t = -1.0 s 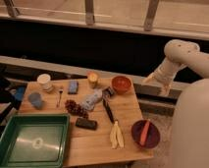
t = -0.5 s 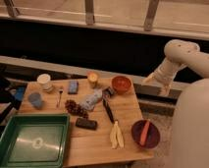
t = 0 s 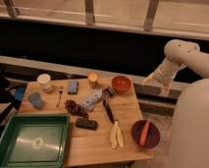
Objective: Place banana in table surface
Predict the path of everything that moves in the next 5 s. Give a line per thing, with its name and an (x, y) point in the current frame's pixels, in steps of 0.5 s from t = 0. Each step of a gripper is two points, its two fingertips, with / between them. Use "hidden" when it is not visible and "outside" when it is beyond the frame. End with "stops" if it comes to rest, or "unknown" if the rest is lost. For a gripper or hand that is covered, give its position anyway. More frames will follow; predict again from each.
yellow banana bunch: (117, 136) (117, 136) (117, 136) (117, 136) (117, 136) (117, 136) (117, 136) (117, 136) (117, 136) (117, 135) (117, 130)
robot's right gripper: (145, 85)/(166, 95) (145, 85)/(166, 95) (145, 85)/(166, 95) (143, 86)/(165, 95) (126, 96)/(147, 101) (116, 108)/(138, 111) (114, 111)/(135, 113) (106, 121)/(127, 123) (104, 128)/(125, 131) (109, 131)/(122, 133) (118, 127)/(120, 127)

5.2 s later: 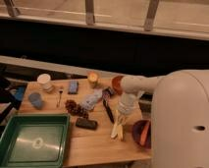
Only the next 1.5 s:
yellow banana bunch: (118, 128) (124, 112) (123, 105) (121, 105)
robot's right gripper: (120, 124)/(122, 124) (128, 108)/(130, 108) (123, 100)/(133, 104) (118, 99)/(133, 105)

